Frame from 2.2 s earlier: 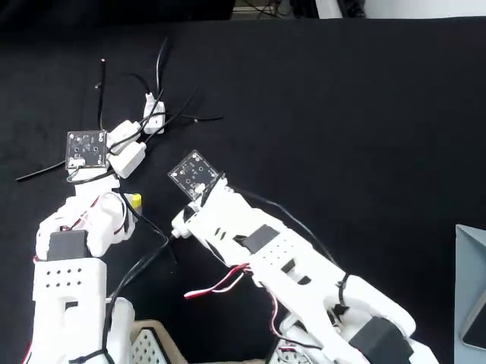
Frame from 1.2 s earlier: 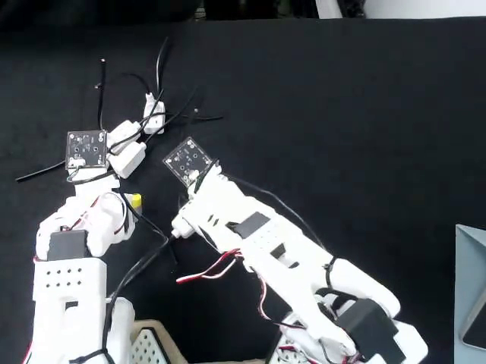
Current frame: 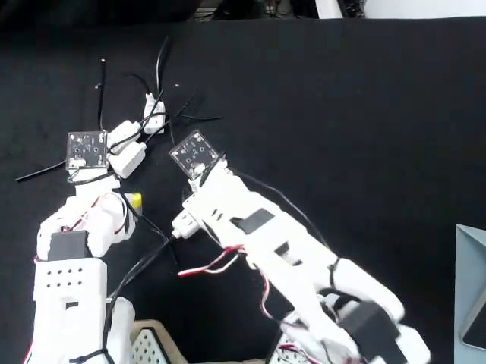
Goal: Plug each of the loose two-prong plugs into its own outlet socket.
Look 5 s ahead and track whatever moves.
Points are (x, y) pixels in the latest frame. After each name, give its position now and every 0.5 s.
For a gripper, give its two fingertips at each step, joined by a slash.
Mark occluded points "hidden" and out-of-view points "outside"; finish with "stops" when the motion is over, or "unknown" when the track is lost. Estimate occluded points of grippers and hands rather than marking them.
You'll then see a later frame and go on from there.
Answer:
left gripper: (104, 196)/(138, 194) (122, 196)/(156, 198) (135, 189)/(167, 198) (145, 177)/(173, 195) (127, 175)/(159, 178) (121, 176)/(156, 174) stops
right gripper: (194, 221)/(209, 209) (190, 232)/(204, 219) (189, 237)/(203, 223) (190, 238)/(203, 224) (192, 228)/(207, 216) (193, 223)/(209, 211) (194, 222)/(209, 210) (190, 224)/(206, 211) stops

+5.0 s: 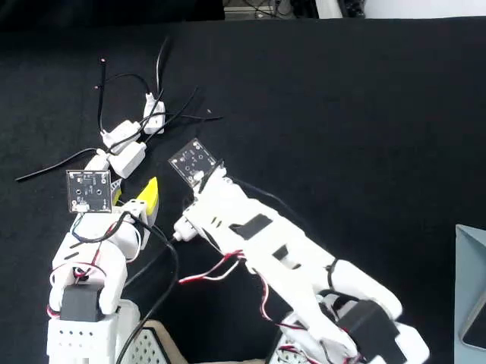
white outlet socket with black cord: (191, 222) (191, 222) (191, 222) (191, 221) (191, 221) (191, 221) (191, 221) (190, 222) (188, 223) (186, 225) (183, 227)
white two-prong plug with black cord: hidden hidden hidden (207, 242) (214, 244) (217, 242) (217, 242) (217, 242) (217, 242) (216, 243) (226, 246)
left gripper: (121, 179)/(156, 177) (133, 178)/(166, 180) (151, 176)/(183, 185) (151, 175)/(182, 185) (121, 175)/(154, 173) (99, 178)/(131, 171) stops
right gripper: (191, 227)/(207, 215) (195, 232)/(210, 220) (198, 238)/(213, 225) (200, 245)/(215, 232) (205, 247)/(222, 235) (207, 242)/(227, 233) (207, 242)/(227, 232) (207, 246)/(226, 236) (207, 247)/(225, 236) (207, 247)/(225, 237) (218, 251)/(235, 241)

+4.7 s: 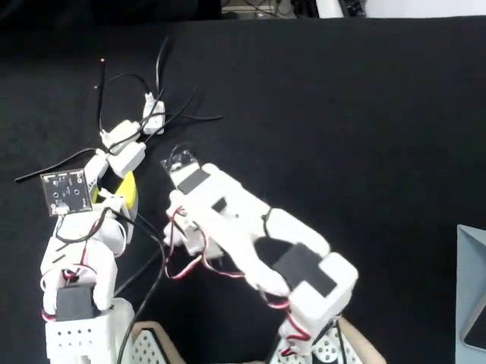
white two-prong plug with black cord: (214, 246) (235, 246) (255, 246) (250, 246) (251, 246) hidden hidden (244, 246) (245, 247) (250, 246) (254, 245)
left gripper: (98, 178)/(131, 171) (96, 179)/(129, 170) (94, 179)/(127, 170) (84, 181)/(117, 170) stops
right gripper: (206, 251)/(223, 240) (226, 251)/(243, 241) (246, 251)/(264, 241) (241, 251)/(258, 241) (242, 250)/(259, 241) (249, 249)/(267, 240) (248, 248)/(266, 239) (236, 251)/(253, 240) (237, 252)/(254, 242) (241, 250)/(259, 240) (245, 249)/(263, 239)

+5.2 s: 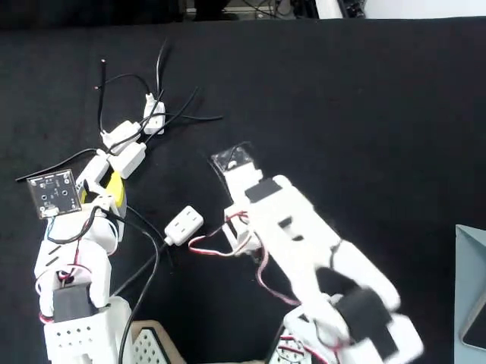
left gripper: (84, 181)/(116, 171) (129, 175)/(160, 174) (145, 175)/(167, 179) (152, 185)/(179, 197) (128, 183)/(153, 187) (105, 180)/(128, 178) (91, 178)/(113, 172) (91, 178)/(113, 172) (123, 173)/(146, 170) (149, 169)/(172, 172) (156, 170)/(178, 175)
right gripper: (248, 248)/(266, 239) (231, 222)/(248, 211) (190, 234)/(204, 219) (179, 231)/(192, 216) (180, 231)/(194, 217) (182, 231)/(196, 218) (183, 231)/(197, 219) (182, 232)/(196, 219) (181, 232)/(196, 219) (182, 233)/(197, 220) (186, 236)/(201, 223)

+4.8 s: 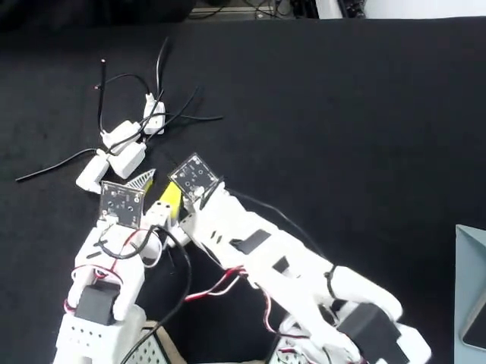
white outlet socket with black cord: (185, 228) (191, 235) (192, 237) (193, 239) (194, 242) (194, 248) (194, 255) (198, 260) (204, 263) stops
left gripper: (156, 169)/(178, 175) (156, 172)/(178, 175) (168, 179)/(190, 187) (176, 184)/(196, 195) (164, 184)/(186, 191) (162, 184)/(183, 190) (159, 183)/(180, 189) (158, 180)/(179, 186) (157, 175)/(179, 180) (157, 183)/(179, 189) (157, 199)/(179, 206)
right gripper: (184, 234)/(198, 221) (190, 240)/(204, 227) (190, 241)/(205, 228) (191, 241)/(206, 228) (194, 241)/(209, 229) (194, 248)/(209, 236) (195, 255)/(209, 242) (197, 260)/(211, 247) (200, 263)/(214, 249) (222, 246)/(239, 235) (259, 224)/(278, 217)

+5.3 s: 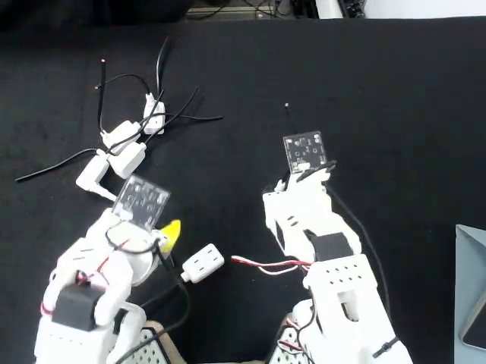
white outlet socket with black cord: (204, 263) (204, 263) (193, 247) (170, 210) (170, 210) (170, 210) (170, 210) (170, 210) (170, 210) (170, 210) (171, 215)
left gripper: (157, 212)/(180, 221) (189, 269)/(212, 290) (184, 239)/(207, 256) (161, 198)/(184, 213) (154, 180)/(186, 191) (125, 173)/(162, 173) (84, 173)/(126, 164) (78, 176)/(123, 166) stops
right gripper: (287, 209)/(307, 205) (299, 205)/(319, 203) (299, 205)/(319, 203) (293, 206)/(313, 204) (259, 213)/(277, 206) (206, 225)/(222, 212) (171, 219)/(185, 204) (167, 217)/(181, 203) (168, 218)/(181, 204) (169, 221)/(183, 206) (173, 219)/(187, 206)

